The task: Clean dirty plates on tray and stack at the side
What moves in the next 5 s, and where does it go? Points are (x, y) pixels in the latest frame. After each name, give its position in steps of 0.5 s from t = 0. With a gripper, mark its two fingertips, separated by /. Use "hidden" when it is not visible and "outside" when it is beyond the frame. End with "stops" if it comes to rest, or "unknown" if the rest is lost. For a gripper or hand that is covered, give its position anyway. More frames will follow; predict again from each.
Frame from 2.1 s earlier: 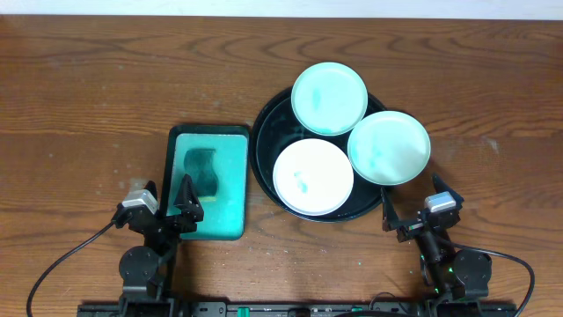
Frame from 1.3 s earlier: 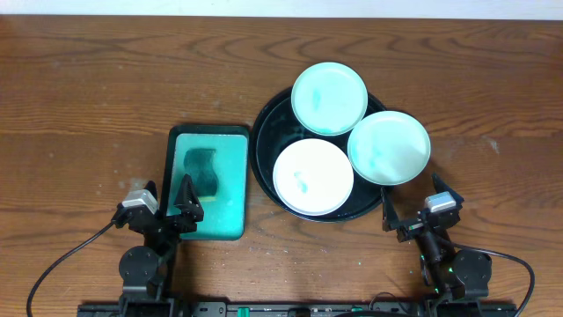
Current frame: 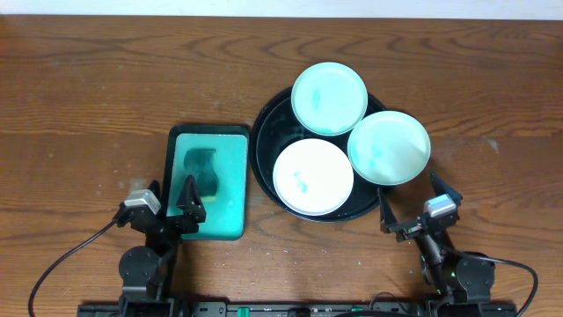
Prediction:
green and yellow sponge: (201, 174) (201, 174) (201, 174) (201, 174) (201, 175) (202, 176) (201, 175) (208, 157) (304, 171) (309, 173) (294, 171)
robot's left gripper: (158, 182)/(190, 177) (153, 172)/(188, 163) (164, 162)/(200, 151) (172, 166)/(206, 156) (175, 176)/(202, 167) (196, 179)/(205, 175) (197, 170)/(199, 169) (209, 156)/(211, 155) (306, 169)/(308, 169) (311, 176)/(313, 175) (281, 168)/(283, 168)
robot's right gripper: (380, 189)/(426, 172) (383, 174)/(429, 156) (361, 139)/(394, 135) (347, 193)/(367, 193) (350, 176)/(350, 176) stops

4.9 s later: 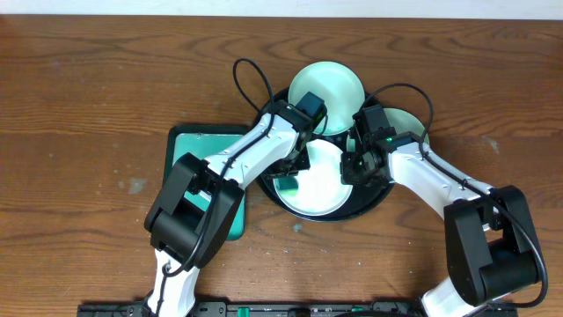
white plate: (313, 177) (312, 177) (312, 176) (311, 175) (312, 175) (309, 172) (237, 150) (205, 140) (207, 127) (212, 129) (257, 113)
green and yellow sponge: (288, 171) (319, 171) (301, 168) (282, 166) (222, 154) (201, 175) (200, 181) stops
robot's left gripper: (279, 171)/(281, 171) (324, 170)/(326, 170) (310, 195)/(312, 195) (274, 169)/(276, 169) (212, 138)/(214, 138) (184, 170)/(208, 163) (150, 155)/(189, 140) (136, 165)/(176, 150) stops
robot's right gripper: (350, 175)/(350, 175) (349, 175)/(349, 175) (349, 174)/(349, 174) (348, 175)/(348, 175) (349, 174)/(349, 174) (349, 171)/(349, 171) (269, 118)/(269, 118) (234, 122)/(234, 122) (236, 117)/(236, 117) (236, 115)/(236, 115) (269, 116)/(269, 116)

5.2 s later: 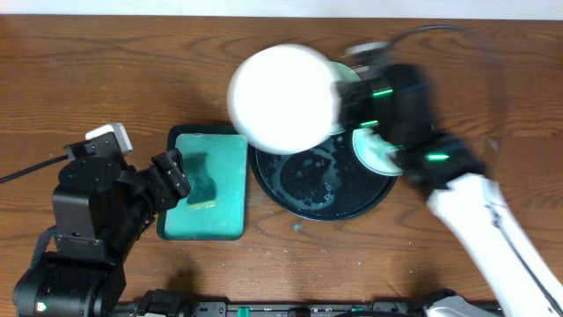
white plate: (285, 99) (494, 125) (463, 145) (453, 136) stops
mint green plate: (394, 138) (394, 138) (394, 138) (390, 139) (364, 150) (342, 162) (331, 169) (322, 175) (321, 175) stops
green and yellow sponge: (200, 181) (200, 181) (200, 181) (200, 181) (200, 181) (200, 183) (201, 185) (200, 181) (207, 154) (268, 152) (313, 169)
robot's left gripper: (136, 168)/(177, 153) (136, 168)/(177, 153) (136, 168)/(177, 153) (137, 167)/(178, 152) (138, 166)/(178, 152) (146, 183)/(186, 169) (166, 183)/(195, 173) (200, 187)/(202, 186) (197, 147)/(199, 146) (278, 143)/(280, 143) (304, 172)/(306, 171)
robot's right gripper: (346, 84)/(346, 84) (530, 152)/(530, 152) (469, 159)/(480, 171) (426, 129)/(446, 137) (419, 143)/(419, 143) (358, 174)/(358, 174) (361, 161)/(374, 162) (365, 159)/(379, 160) (347, 168)/(364, 169) (352, 176)/(352, 176) (353, 177)/(353, 177)

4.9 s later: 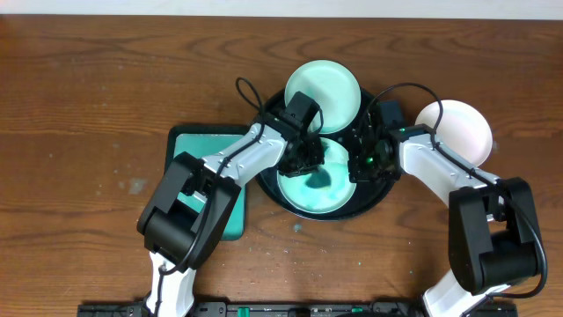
mint green plate: (317, 175) (316, 175) (315, 175) (313, 173) (299, 160) (285, 147) (244, 143) (200, 143) (199, 138) (211, 142) (348, 138)
green and yellow sponge: (314, 168) (308, 173) (302, 179) (291, 185) (253, 189) (215, 193) (189, 195) stops
robot's left gripper: (316, 168)/(318, 167) (283, 167)/(285, 167) (338, 180)/(340, 180) (287, 177)/(289, 177) (210, 147)/(212, 146) (176, 189)/(196, 181) (141, 175)/(173, 159) (129, 187)/(166, 170) (129, 183)/(165, 167) stops
robot's right gripper: (353, 177)/(353, 177) (350, 178)/(350, 178) (351, 178)/(351, 178) (351, 178)/(351, 178) (351, 178)/(351, 178) (351, 173)/(351, 173) (262, 117)/(262, 117) (229, 128)/(229, 128) (233, 117)/(233, 117) (248, 121)/(248, 121) (393, 95)/(393, 95)

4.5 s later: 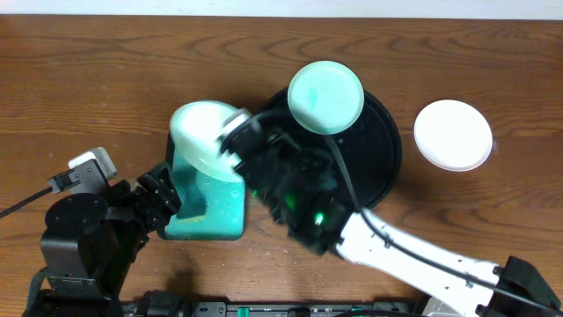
mint green plate: (212, 142) (358, 137) (473, 134) (465, 133) (458, 133) stops
mint green plate: (325, 98) (325, 98) (326, 102) (330, 122) (333, 141) (333, 156) (329, 162) (325, 166) (320, 169) (316, 173) (330, 168)
robot's left gripper: (129, 181)/(165, 165) (129, 181)/(165, 165) (128, 178)/(165, 162) (128, 178)/(165, 162) (128, 178)/(165, 162) (135, 173)/(172, 156) (138, 181)/(176, 166) (138, 176)/(175, 161) (138, 175)/(175, 160) (137, 176)/(175, 161) (151, 185)/(187, 171)
robot's right gripper: (253, 120)/(253, 120) (412, 98)/(412, 98) (496, 150)/(497, 152) (365, 85)/(388, 85) (356, 119)/(356, 119) (352, 120)/(370, 115) (337, 127)/(337, 127) (342, 152)/(342, 152) (328, 147)/(333, 142) (352, 166)/(352, 166) (363, 154)/(374, 156)

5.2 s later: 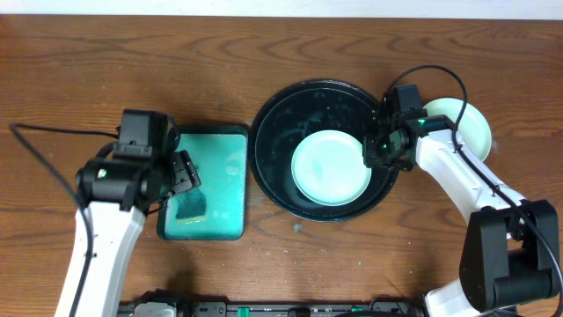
green and yellow sponge: (189, 195) (189, 195) (189, 195) (197, 189) (216, 173) (225, 146) (324, 167) (304, 166) (334, 173) (336, 170) (329, 164)
robot's left gripper: (150, 187)/(187, 173) (149, 192)/(185, 180) (153, 188)/(186, 175) (192, 194)/(194, 193) (214, 167)/(216, 167) (227, 141)/(229, 140) (328, 159)/(330, 159) (294, 162)/(296, 162) (340, 166)/(342, 166) (332, 182)/(334, 182) (308, 157)/(310, 157)
robot's right gripper: (365, 157)/(376, 158) (364, 163)/(364, 163) stops

